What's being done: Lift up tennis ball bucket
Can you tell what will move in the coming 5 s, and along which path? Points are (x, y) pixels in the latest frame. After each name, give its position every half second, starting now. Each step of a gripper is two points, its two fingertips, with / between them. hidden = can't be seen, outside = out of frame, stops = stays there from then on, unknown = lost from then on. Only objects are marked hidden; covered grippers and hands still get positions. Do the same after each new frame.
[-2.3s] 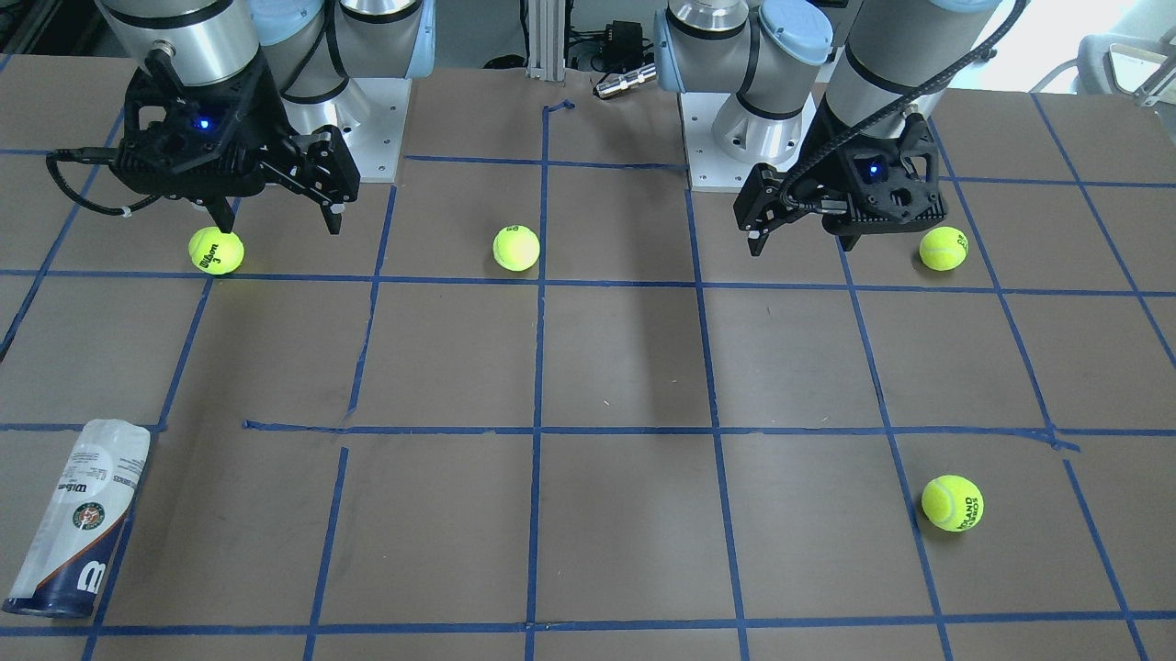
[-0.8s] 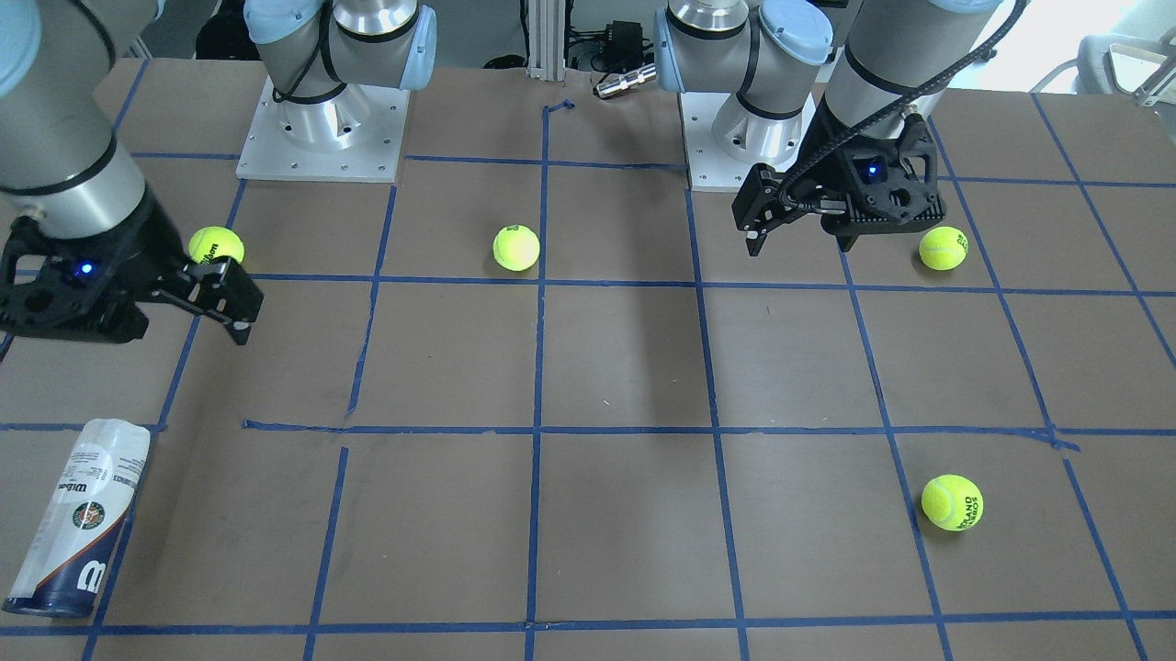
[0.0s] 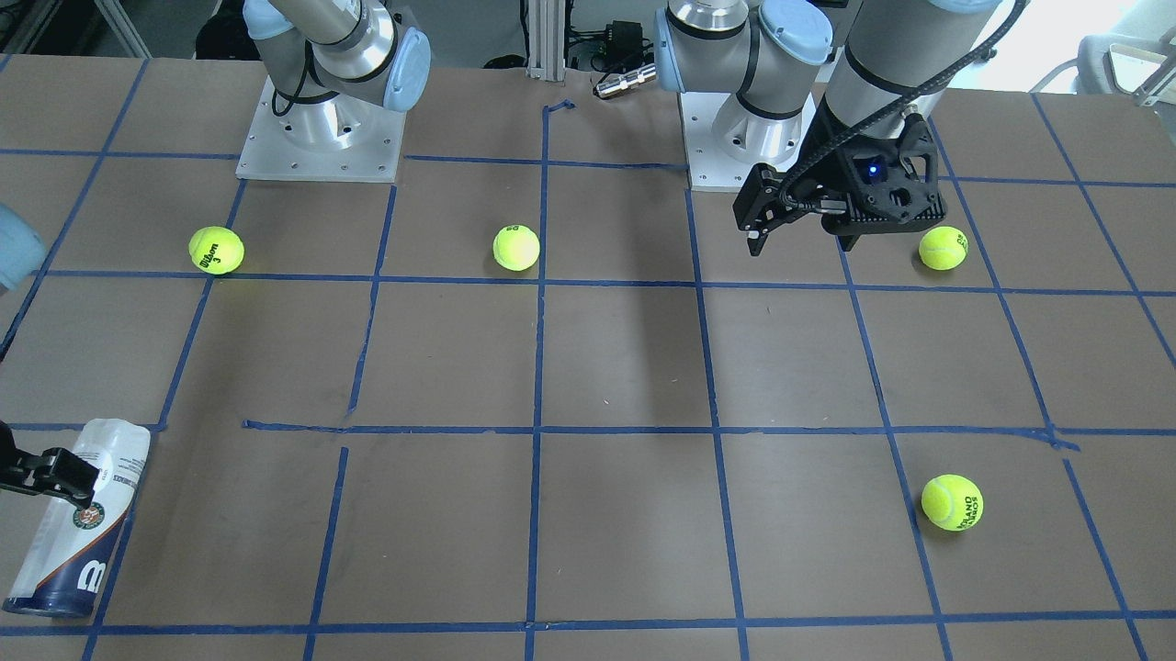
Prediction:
white and blue tennis ball can: (79, 516) (79, 516) (79, 516) (79, 516) (79, 516) (111, 508) (168, 500) (324, 496) (470, 462) (532, 442) (580, 427)
robot's left gripper: (838, 247)/(755, 252) (838, 247)/(755, 251) (839, 247)/(756, 251) (840, 247)/(756, 251) (839, 247)/(756, 251) (839, 248)/(756, 252) (840, 249)/(756, 253) (852, 249)/(768, 253) (884, 248)/(798, 254) (919, 250)/(829, 251) (917, 246)/(828, 247)
robot's right gripper: (87, 496)/outside (104, 523)/(25, 526) (130, 518)/(55, 524) (138, 515)/(65, 521) (137, 515)/(70, 522) (129, 509)/(81, 515) (210, 492)/(155, 512) (365, 467)/(324, 509) (485, 445)/(471, 493) (560, 417)/(566, 460) (590, 410)/(602, 450)

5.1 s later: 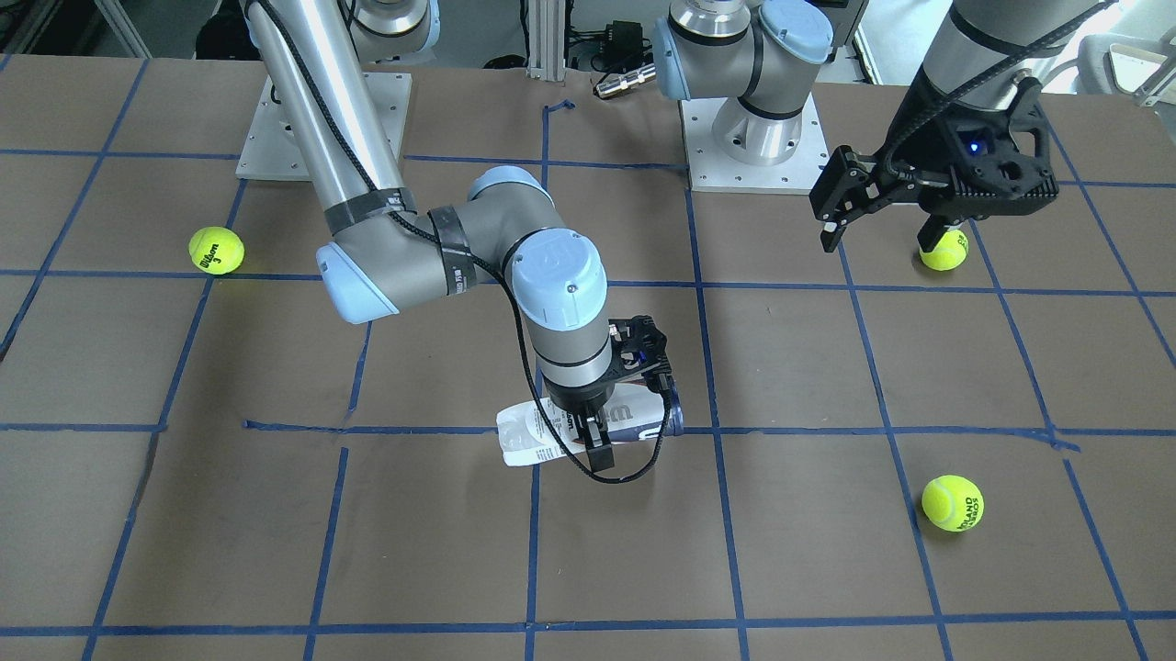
white and blue tennis ball can: (588, 424) (606, 429) (617, 432) (617, 432) (617, 432) (617, 432) (617, 432) (617, 432) (617, 432) (617, 432) (625, 453)
robot's left gripper: (916, 246)/(827, 247) (914, 246)/(825, 246) (909, 247)/(820, 247) (889, 258)/(804, 255) (824, 334)/(751, 324) (762, 393)/(700, 379) (732, 411)/(677, 399) (711, 410)/(659, 400) (695, 403)/(647, 393) (683, 403)/(649, 399) (672, 418)/(661, 417)
robot's right gripper: (594, 411)/(606, 451) (593, 401)/(609, 457) (539, 365)/(543, 432) (426, 303)/(398, 378) (377, 273)/(308, 338) (332, 216)/(234, 250) (330, 213)/(228, 232) stops

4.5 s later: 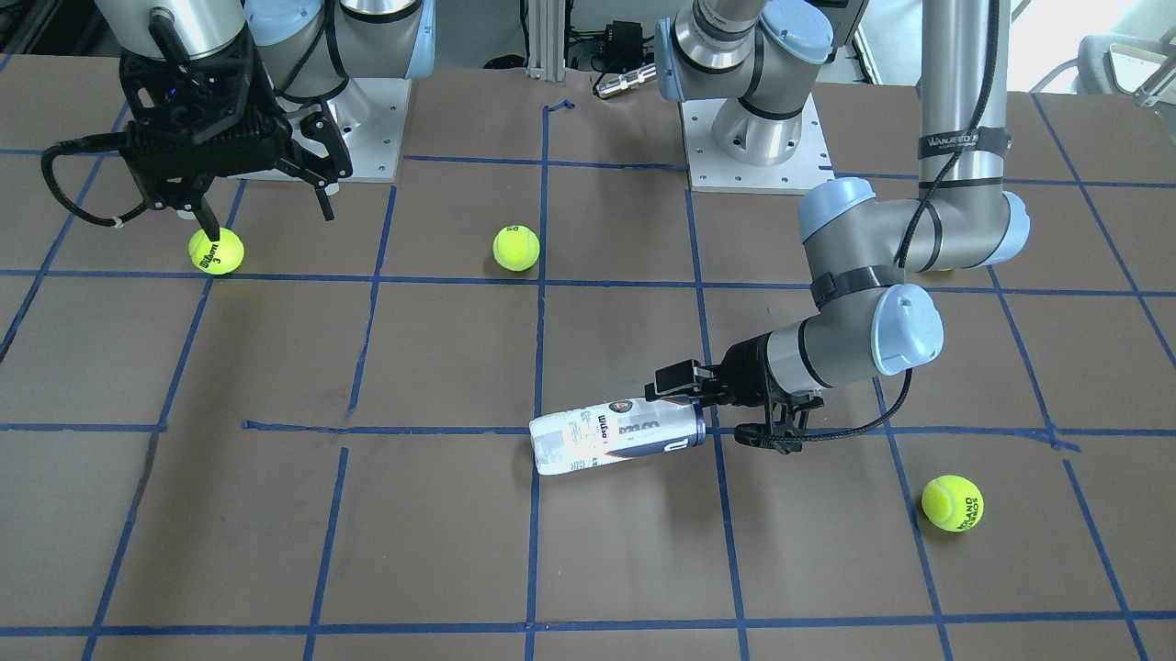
white and blue tennis ball can: (617, 432) (625, 455) (636, 469) (654, 466) (672, 463) (674, 459) (673, 456) (667, 453) stops
robot's left gripper: (681, 404)/(650, 400) (673, 420)/(662, 419) (711, 444)/(703, 444) (713, 440)/(713, 440) (683, 419)/(683, 419) (680, 406)/(680, 406) (678, 411)/(678, 411) (686, 416)/(652, 411) (700, 414)/(627, 405) (732, 364)/(648, 354) (826, 312)/(728, 307)

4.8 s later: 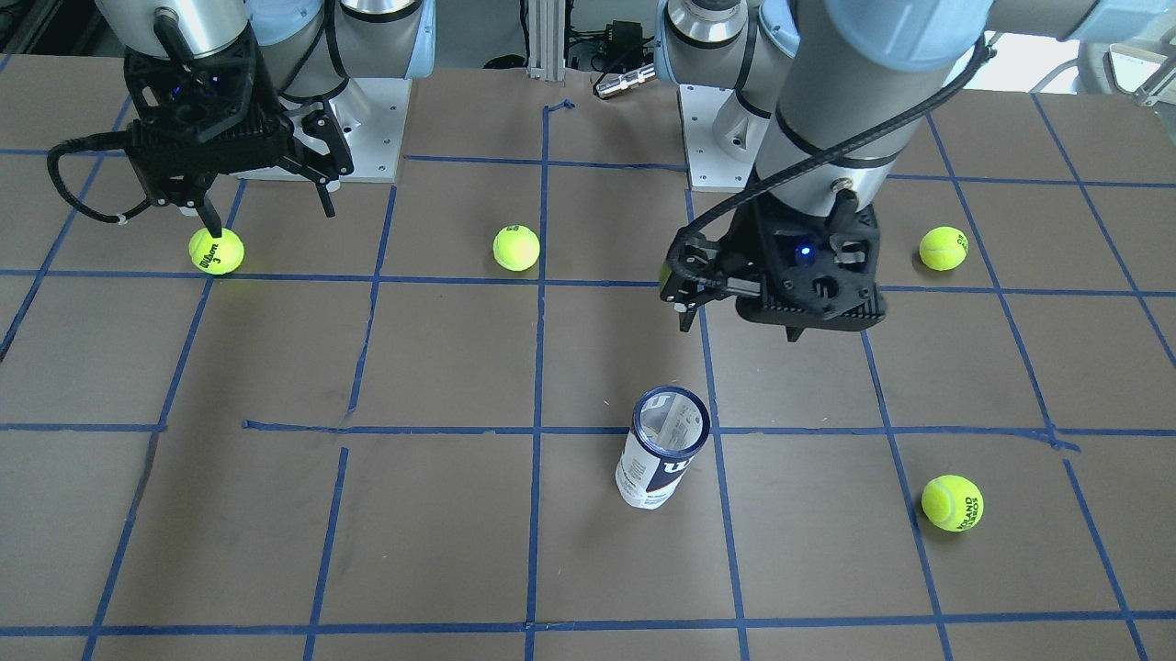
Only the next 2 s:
robot's left gripper: (788, 332)/(690, 324) (869, 286)/(773, 280) (896, 258)/(805, 255) (890, 246)/(800, 242) (888, 244)/(799, 240)

